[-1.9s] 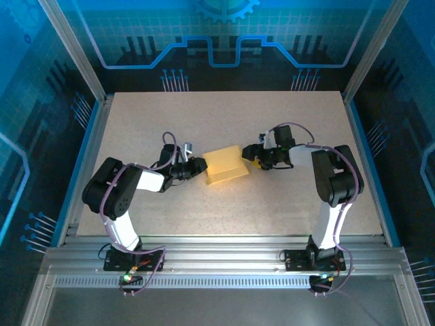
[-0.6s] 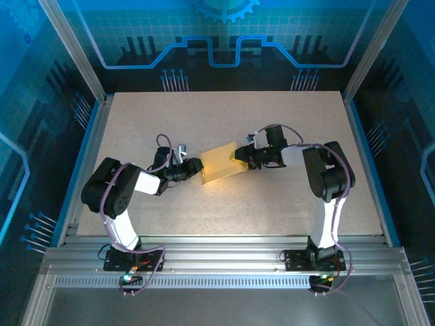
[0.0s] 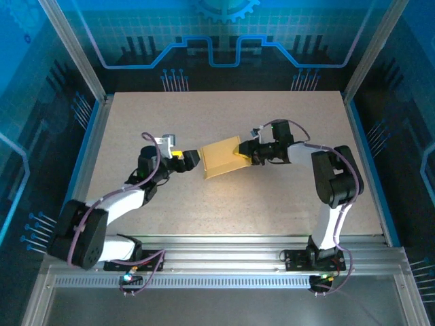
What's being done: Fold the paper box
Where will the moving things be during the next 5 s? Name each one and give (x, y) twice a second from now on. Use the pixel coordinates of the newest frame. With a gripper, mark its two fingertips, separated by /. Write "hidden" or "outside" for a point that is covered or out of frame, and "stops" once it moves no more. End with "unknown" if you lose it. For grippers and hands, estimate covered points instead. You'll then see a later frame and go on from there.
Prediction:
yellow paper box: (224, 158) (238, 149) (244, 145) (243, 147) (241, 149) (239, 152) (239, 157) (242, 163) (239, 173) (235, 174) (234, 175)
robot's left gripper: (181, 152)/(198, 152) (182, 138)/(200, 157) (209, 151)/(213, 170) (213, 149)/(217, 161) (219, 155)/(221, 162) (219, 156)/(221, 162) (218, 155)/(220, 161) (224, 165)/(228, 175) (220, 176)/(225, 188) (216, 179)/(221, 189) (216, 181)/(221, 191)
robot's right gripper: (235, 153)/(238, 157) (250, 144)/(252, 149) (258, 141)/(259, 146) (255, 146)/(256, 151) (250, 149)/(252, 154) (251, 149)/(252, 154) (250, 146)/(254, 156) (263, 135)/(270, 144) (265, 148)/(279, 147) (263, 162)/(279, 156) (253, 162)/(262, 154)

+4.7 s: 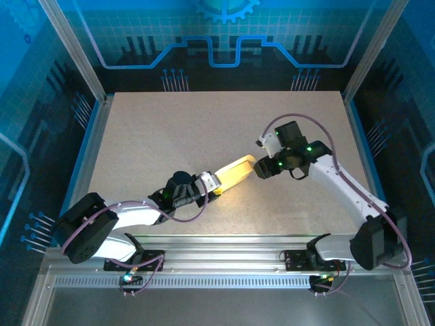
robot's left gripper: (215, 179)/(220, 189) (216, 182)/(221, 192) (217, 182)/(222, 191) (216, 181)/(222, 193) (218, 182)/(223, 191) (219, 181)/(225, 190) (218, 178)/(226, 191) (204, 170)/(221, 186) (190, 163)/(212, 172) (209, 167)/(219, 171) (214, 171)/(220, 174)
robot's right gripper: (258, 169)/(269, 162) (249, 161)/(257, 154) (252, 162)/(252, 161) (253, 162)/(253, 162) (256, 166)/(256, 166) stops

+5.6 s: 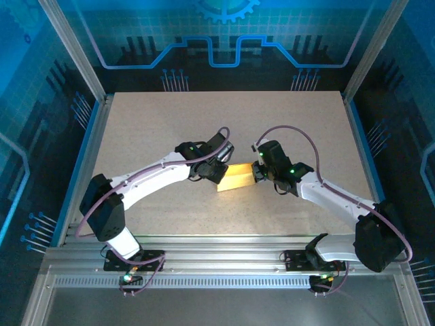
robot's left gripper: (215, 172)/(215, 172) (216, 171)/(216, 172) (216, 168)/(216, 168) (213, 165)/(213, 165) (214, 165)/(214, 165) (215, 165)/(215, 165) (216, 165)/(216, 165) (217, 163)/(217, 163) (217, 159)/(217, 159) (216, 162)/(216, 162) (217, 164)/(217, 164)

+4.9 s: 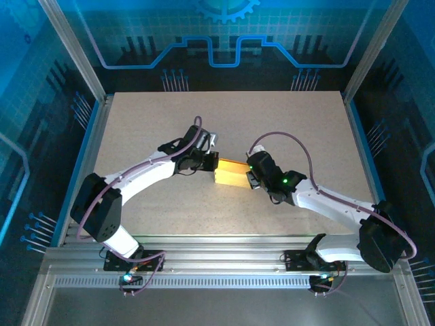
robot's left gripper: (216, 164)/(216, 164) (217, 164)/(217, 164) (220, 167)/(220, 167) (221, 167)/(221, 167) (221, 168)/(221, 168) (218, 169)/(223, 171) (210, 177)/(226, 184) (208, 171)/(225, 172) (218, 168)/(224, 166) (221, 165)/(224, 165) (221, 165)/(223, 165)
robot's right gripper: (256, 168)/(256, 168) (257, 168)/(257, 168) (248, 172)/(262, 168) (247, 160)/(266, 156) (251, 169)/(268, 171) (251, 172)/(265, 175) (251, 171)/(265, 175) (251, 171)/(265, 174) (250, 171)/(264, 174) (252, 172)/(262, 174) (254, 174)/(267, 177)

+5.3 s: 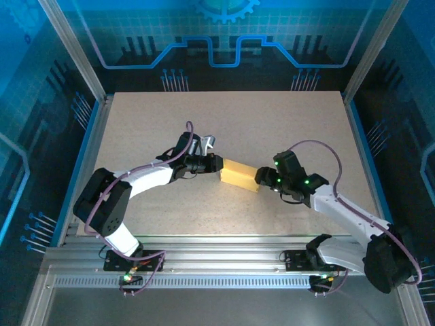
yellow paper box: (240, 175) (240, 175) (239, 175) (239, 175) (239, 175) (239, 175) (240, 174) (248, 162) (258, 145) hidden (252, 146)
robot's left gripper: (220, 165)/(223, 165) (219, 165)/(222, 165) (219, 164)/(223, 165) (219, 164)/(223, 165) (218, 164)/(223, 165) (218, 164)/(223, 165) (219, 165)/(223, 166) (208, 152)/(225, 157) (192, 156)/(210, 159) (188, 157)/(206, 160) (162, 154)/(185, 157)
robot's right gripper: (259, 176)/(274, 181) (258, 175)/(275, 178) (245, 178)/(256, 161) (243, 179)/(247, 165) (242, 177)/(245, 159) (242, 176)/(245, 158) (242, 175)/(243, 167) (247, 167)/(249, 158) (249, 142)/(252, 133) (247, 151)/(252, 135) (261, 146)/(282, 132)

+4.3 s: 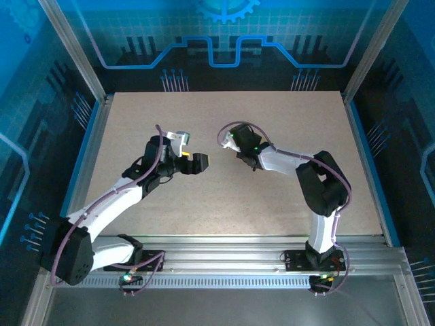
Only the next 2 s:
robot's left gripper: (189, 155)/(207, 158) (179, 154)/(200, 157) (141, 161)/(165, 163) (142, 157)/(164, 157) (141, 152)/(163, 152)
robot's right gripper: (247, 145)/(250, 137) (243, 157)/(256, 137) (286, 148)/(310, 144) (282, 157)/(304, 154) (280, 152)/(302, 148)

